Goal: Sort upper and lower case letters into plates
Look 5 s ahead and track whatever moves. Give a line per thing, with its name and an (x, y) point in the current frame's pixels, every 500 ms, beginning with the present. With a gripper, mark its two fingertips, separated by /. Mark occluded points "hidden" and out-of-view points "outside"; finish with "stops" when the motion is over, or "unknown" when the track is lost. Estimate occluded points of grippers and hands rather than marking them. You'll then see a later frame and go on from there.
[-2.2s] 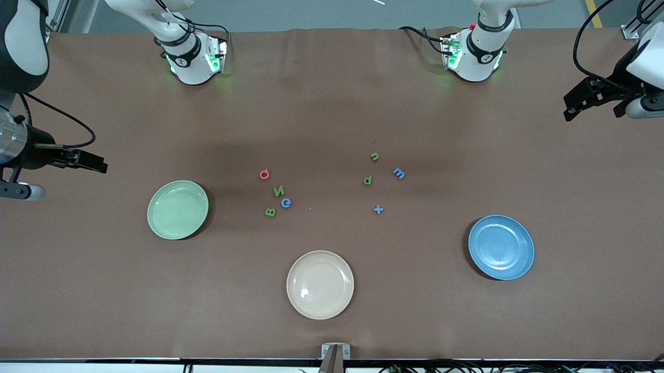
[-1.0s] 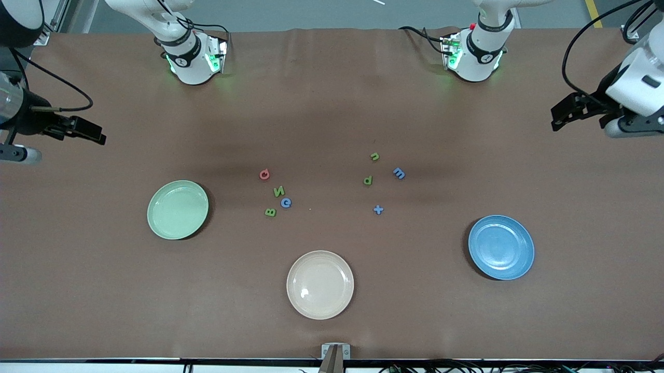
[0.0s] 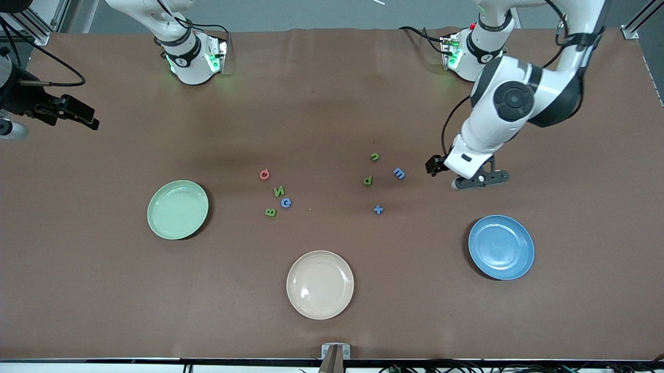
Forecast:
blue letter m: (398, 173) (398, 173) hidden hidden hidden hidden (458, 214) hidden hidden hidden (497, 239)
robot's left gripper: (434, 174)/(464, 169) (401, 172)/(426, 163) (397, 175)/(414, 164) (395, 178)/(409, 168) (394, 180)/(402, 174) (415, 199)/(420, 194) (482, 227)/(488, 222) (502, 241)/(508, 237) (483, 242)/(505, 228) (414, 221)/(437, 205) (379, 212)/(396, 194)
robot's right gripper: (58, 122)/(96, 126) (59, 123)/(97, 127) (59, 127)/(98, 130) (58, 129)/(98, 130) (68, 155)/(106, 156) (111, 191)/(143, 197) (193, 193)/(218, 207) (252, 192)/(272, 209) (257, 201)/(273, 214) (262, 208)/(274, 218) (265, 211)/(272, 217)

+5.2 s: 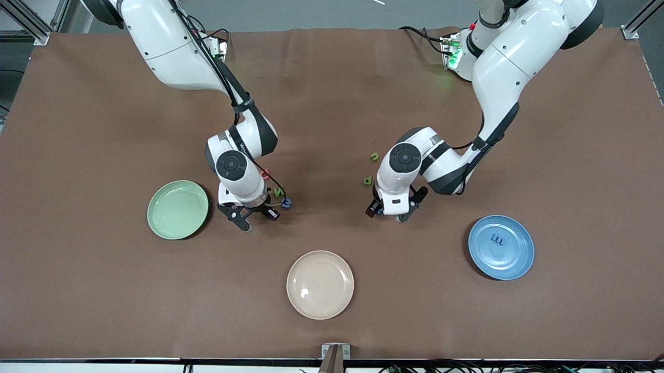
green letter B: (270, 212) hidden hidden hidden hidden (186, 198) stops
red letter Q: (265, 174) (265, 174) (265, 174) (265, 174) (265, 174) (265, 174) (265, 174) (265, 174) (264, 175) (258, 178) (221, 192)
robot's left gripper: (372, 212)/(386, 194) (372, 214)/(381, 201) (378, 218)/(383, 212) (420, 236)/(425, 231) (480, 240)/(486, 235) (482, 245)/(500, 231) (409, 215)/(431, 200) (368, 186)/(392, 177) (358, 180)/(377, 178) (356, 182)/(371, 181) (366, 189)/(374, 188)
robot's right gripper: (265, 211)/(272, 217) (225, 219)/(234, 224) (168, 211)/(178, 214) (179, 198)/(188, 201) (168, 195)/(191, 204) (194, 185)/(218, 196) (240, 174)/(263, 186) (251, 172)/(272, 182) (257, 170)/(273, 177) (260, 172)/(269, 176) (228, 184)/(237, 188)

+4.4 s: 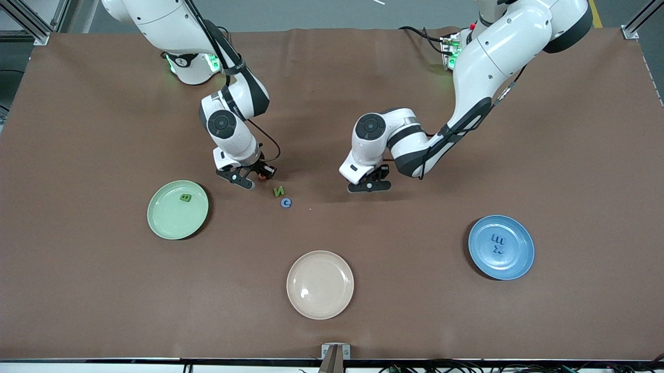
red letter Q: (264, 176) (227, 190) (190, 204) (182, 212) (192, 214) (193, 214) hidden (193, 214) stops
robot's left gripper: (355, 182)/(372, 181) (362, 186)/(370, 185) (406, 217)/(413, 215) (461, 234)/(469, 232) (499, 235)/(510, 233) (466, 221)/(494, 216) (408, 182)/(435, 176) (371, 161)/(392, 153) (363, 160)/(381, 152) (368, 161)/(382, 154) (367, 157)/(375, 153)
robot's right gripper: (260, 172)/(269, 176) (238, 181)/(247, 184) (181, 202)/(191, 205) (177, 212)/(187, 214) (186, 212)/(196, 214) (182, 213)/(200, 217) (190, 206)/(215, 216) (254, 191)/(276, 205) (272, 194)/(292, 211) (255, 203)/(281, 209) (267, 205)/(292, 202)

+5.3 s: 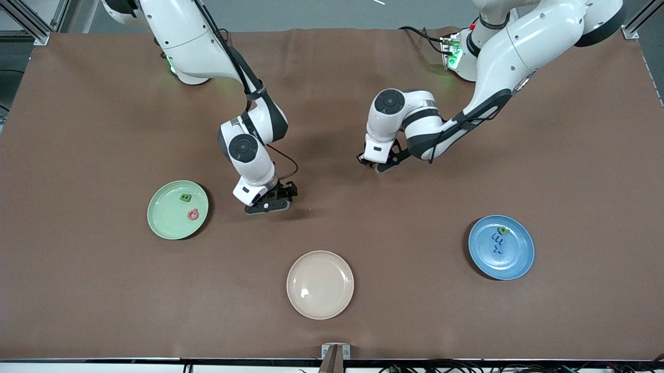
robot's left gripper: (369, 163)/(375, 159) (403, 203)/(410, 199) (471, 227)/(479, 224) (506, 233)/(514, 230) (505, 237)/(528, 230) (513, 222)/(548, 214) (532, 210)/(573, 204) (518, 200)/(560, 196) (542, 175)/(586, 173) (569, 136)/(612, 133) (548, 115)/(592, 114)
robot's right gripper: (265, 203)/(290, 199) (267, 197)/(292, 193) (270, 193)/(289, 190) (272, 193)/(281, 191) (245, 188)/(255, 187) (163, 205)/(173, 201) (156, 214)/(165, 210) (155, 216)/(173, 209) (182, 208)/(209, 208) (256, 187)/(282, 196) (277, 193)/(297, 203)

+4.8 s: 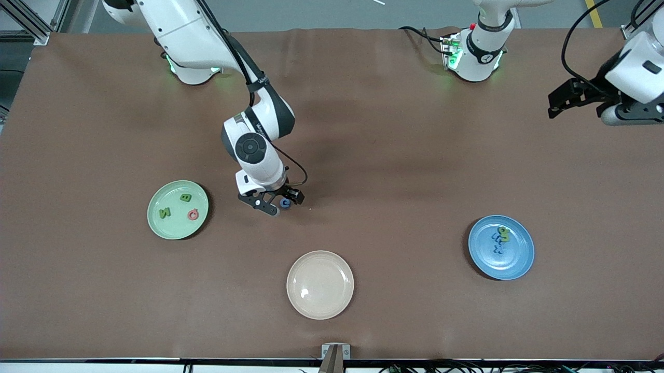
blue letter G: (285, 203) (285, 203) (285, 203) (284, 203) hidden hidden hidden (176, 219) stops
robot's right gripper: (273, 190)/(296, 201) (278, 195)/(296, 204) (279, 197)/(295, 204) (282, 199)/(292, 204) (277, 204)/(285, 208) (225, 214)/(234, 216) (171, 218)/(181, 218) (171, 218)/(181, 219) (166, 218)/(186, 218) (162, 217)/(188, 218) (160, 215)/(187, 216)

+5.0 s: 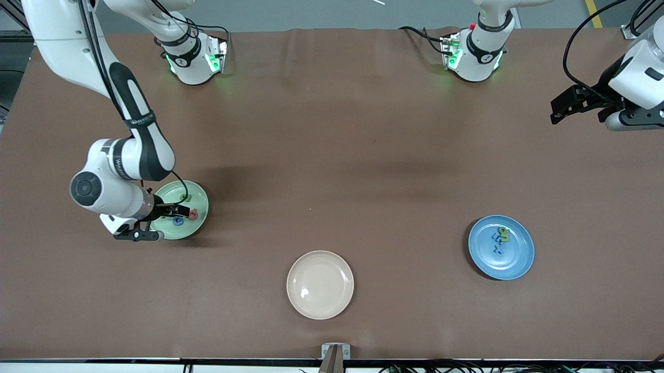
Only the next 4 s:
robot's right gripper: (160, 215)/(186, 215) (134, 199)/(164, 200) (99, 174)/(134, 176) (70, 175)/(107, 179) (59, 176)/(95, 181) (63, 172)/(100, 176) (61, 153)/(99, 156) (61, 139)/(98, 143) (55, 128)/(93, 131)

